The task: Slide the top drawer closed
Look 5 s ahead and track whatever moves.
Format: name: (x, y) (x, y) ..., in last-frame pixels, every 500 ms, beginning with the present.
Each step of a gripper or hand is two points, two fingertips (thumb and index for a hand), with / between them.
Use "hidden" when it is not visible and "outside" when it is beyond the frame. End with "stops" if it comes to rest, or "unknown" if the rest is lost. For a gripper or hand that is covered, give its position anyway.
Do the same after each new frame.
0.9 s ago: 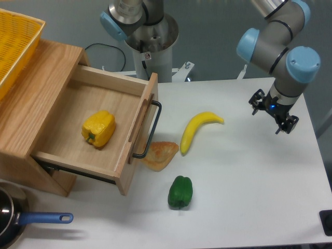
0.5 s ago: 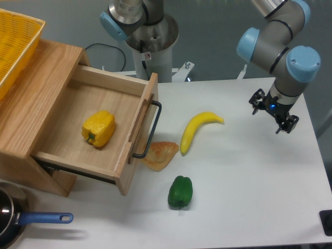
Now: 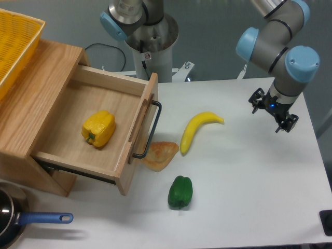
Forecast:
wooden drawer with black handle: (95, 128) (95, 128) (95, 128) (95, 128) (95, 128) (95, 128) (95, 128) (95, 128) (92, 127) (83, 124) (72, 122)
yellow bell pepper: (99, 129) (99, 129) (99, 129) (99, 129) (99, 129) (99, 129) (99, 129) (99, 129) (95, 127) (87, 125) (76, 123)
gripper: (275, 130)/(253, 113) (271, 130)/(246, 116) (259, 131)/(232, 121) (249, 142)/(220, 133) (220, 146)/(204, 141) (196, 139)/(193, 138) (179, 135)/(179, 135) (163, 132)/(163, 132) (154, 127)/(154, 127) (145, 127)/(145, 127) (134, 127)/(134, 127)

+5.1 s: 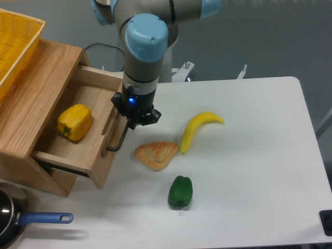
wooden drawer with black handle: (71, 121) (57, 118) (45, 115) (35, 112) (27, 110) (21, 108) (18, 107) (18, 107) (18, 107) (18, 107) (40, 113)
yellow bell pepper: (75, 122) (63, 119) (52, 117) hidden hidden hidden hidden hidden hidden hidden hidden
human hand: outside outside outside outside outside outside outside outside (78, 178)/(70, 169) (84, 154)/(72, 142) (101, 142)/(90, 129)
gripper: (133, 127)/(133, 127) (116, 127)/(116, 127) (103, 126)/(103, 126) (92, 125)/(92, 125) (82, 123)/(82, 123) (76, 121)/(76, 121) (75, 121)/(75, 121) (119, 136)/(116, 135) (179, 137)/(165, 131) (236, 127)/(209, 112) (264, 127)/(239, 111)

